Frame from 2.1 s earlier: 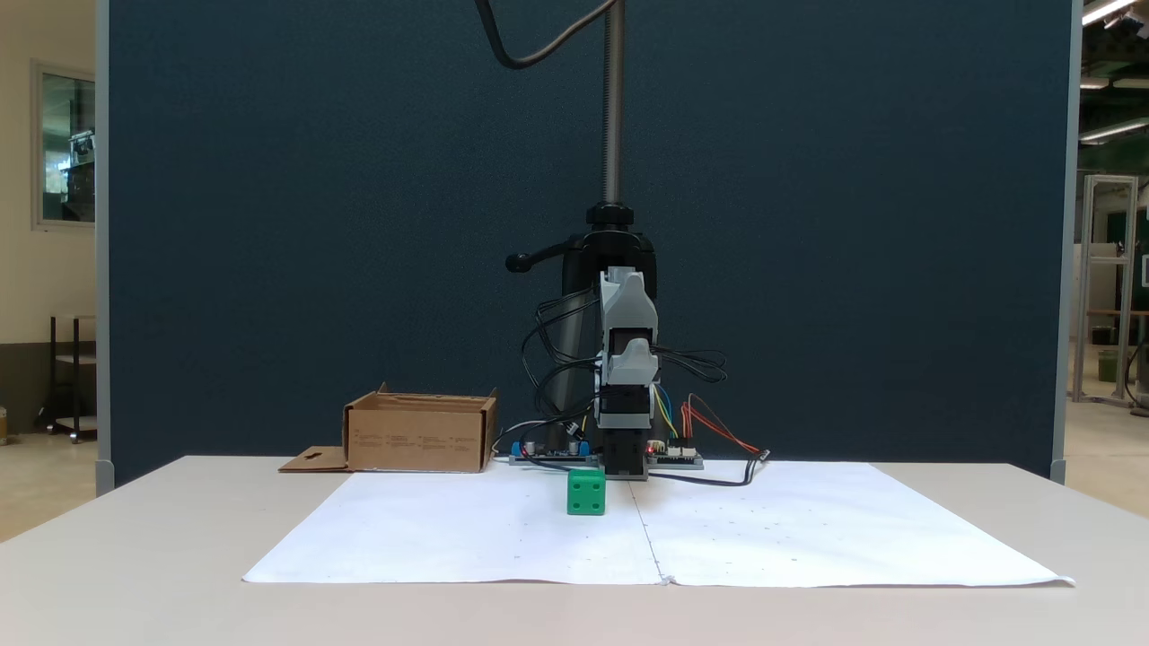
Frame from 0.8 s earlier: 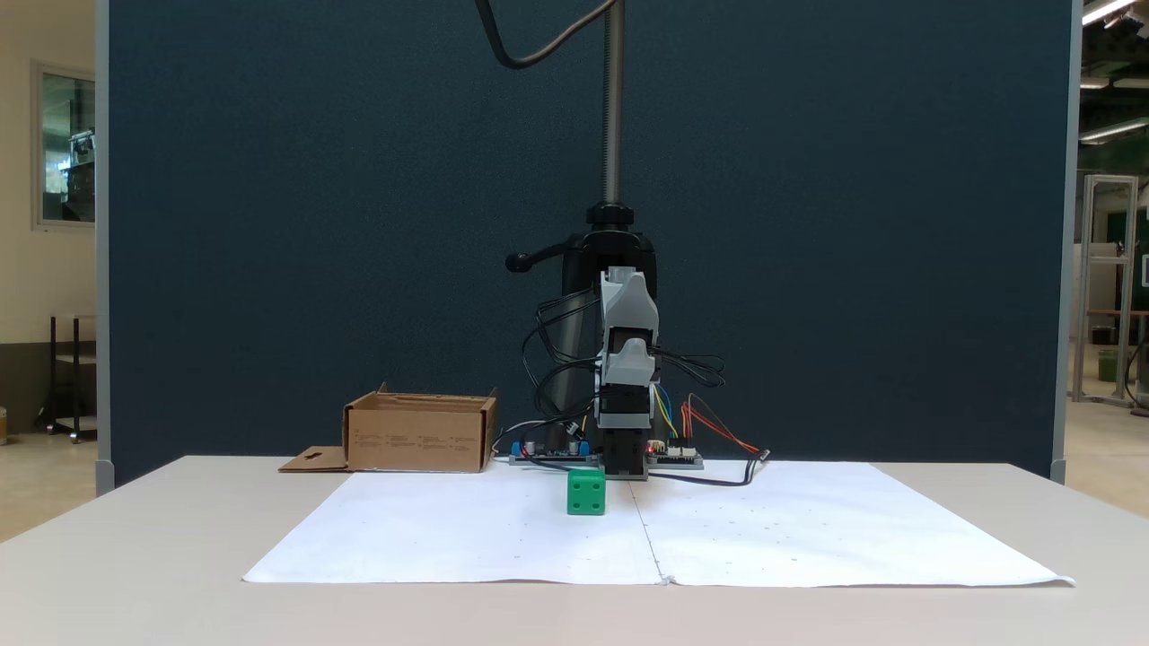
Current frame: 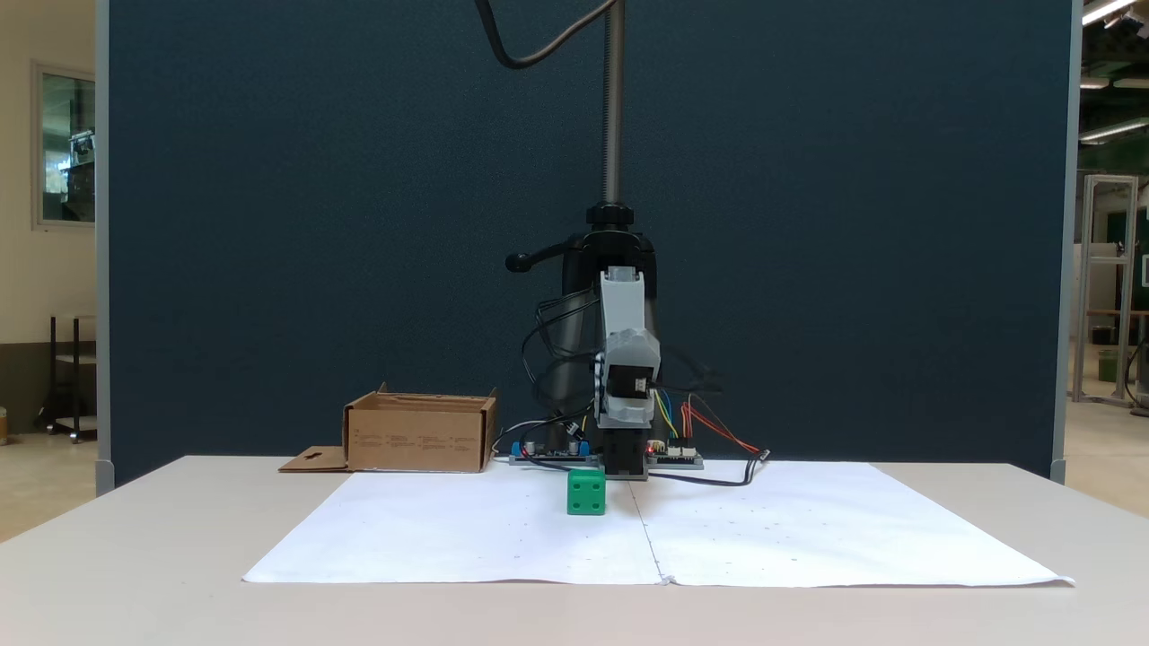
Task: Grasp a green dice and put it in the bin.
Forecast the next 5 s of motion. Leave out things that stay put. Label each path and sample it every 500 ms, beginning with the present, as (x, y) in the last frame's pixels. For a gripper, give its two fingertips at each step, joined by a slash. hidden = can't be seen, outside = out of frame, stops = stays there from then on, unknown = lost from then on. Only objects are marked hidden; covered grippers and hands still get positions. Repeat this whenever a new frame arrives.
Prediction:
grey robot gripper: (628, 334)/(628, 391) (636, 380)/(632, 389) (634, 398)/(630, 400) (627, 386)/(627, 388) (607, 387)/(610, 394) (587, 387)/(594, 401) (586, 392)/(593, 405) (590, 398)/(596, 408) (594, 404)/(599, 412) (583, 425)/(591, 432) (589, 452)/(594, 456)

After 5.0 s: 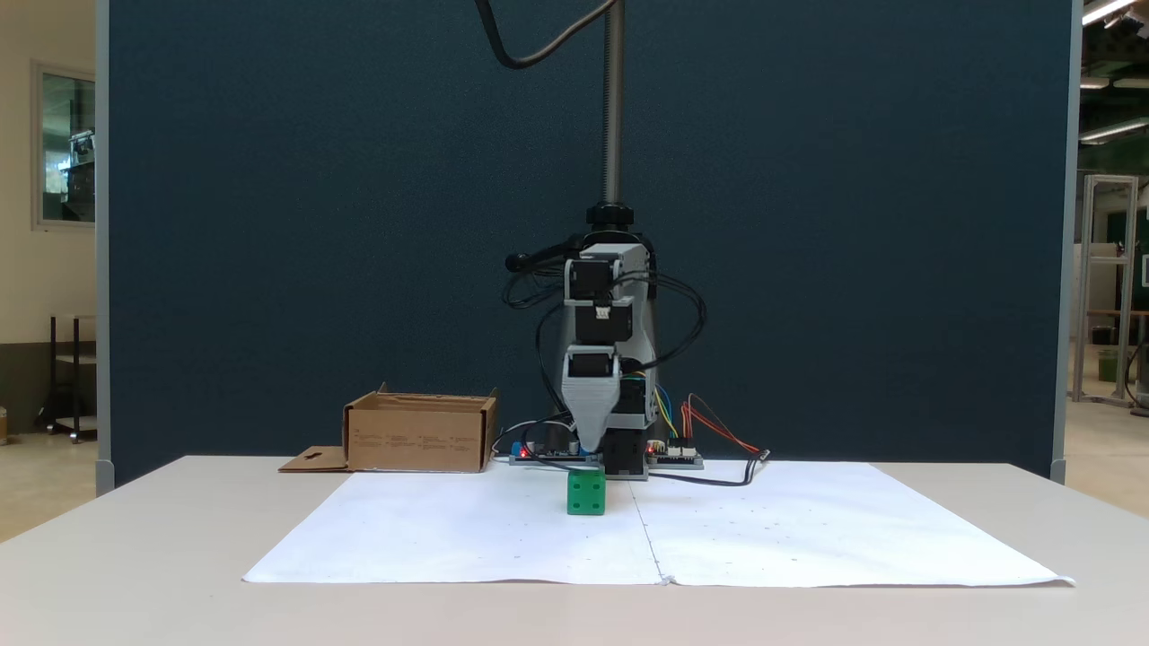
grey robot gripper: (589, 452)/(594, 456) (598, 468)/(600, 470) (599, 463)/(601, 468) (599, 461)/(601, 468) (597, 465)/(600, 471) (596, 469)/(599, 475) (592, 475)/(596, 481) (589, 480)/(593, 487) (588, 491)/(591, 494) (586, 504)/(590, 501) (583, 503)/(588, 495)

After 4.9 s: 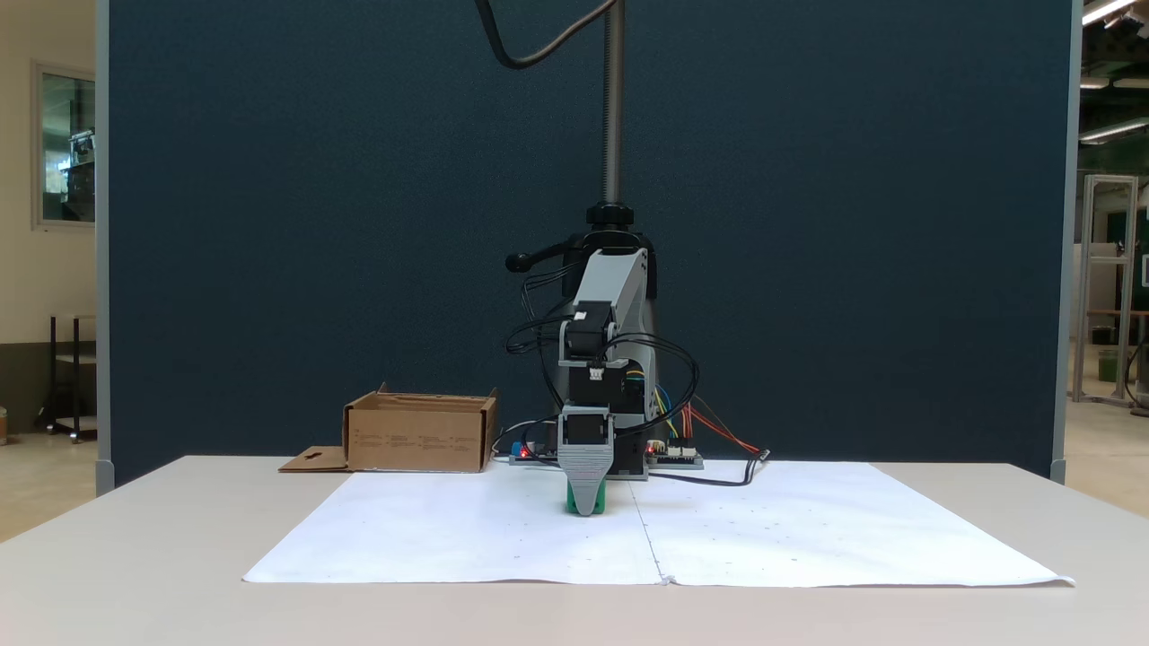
green dice: (585, 492) (579, 437) (556, 385) (462, 347) (436, 352) (427, 379) hidden hidden hidden hidden hidden
grey robot gripper: (585, 515)/(589, 506) (575, 457)/(583, 452) (546, 402)/(561, 401) (438, 356)/(477, 363) (413, 361)/(454, 367) (398, 361)/(447, 371) (396, 342)/(453, 368) (515, 323)/(549, 364) (601, 312)/(610, 371) (630, 288)/(632, 364) (630, 385)/(632, 454)

